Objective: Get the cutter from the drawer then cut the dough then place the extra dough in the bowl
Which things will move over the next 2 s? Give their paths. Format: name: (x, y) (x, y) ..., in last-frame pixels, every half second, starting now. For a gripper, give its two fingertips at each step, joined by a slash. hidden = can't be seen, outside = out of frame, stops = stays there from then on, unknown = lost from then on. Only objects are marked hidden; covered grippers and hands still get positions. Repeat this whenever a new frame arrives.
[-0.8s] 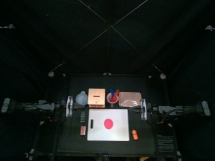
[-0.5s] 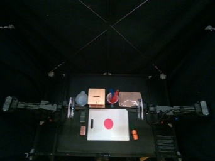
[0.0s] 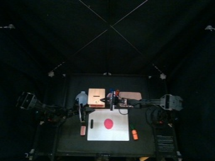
left gripper: (95, 111)/(95, 110) (97, 110)/(96, 109) (97, 107)/(97, 107) stops
right gripper: (100, 99)/(100, 100) (92, 97)/(92, 98) stops

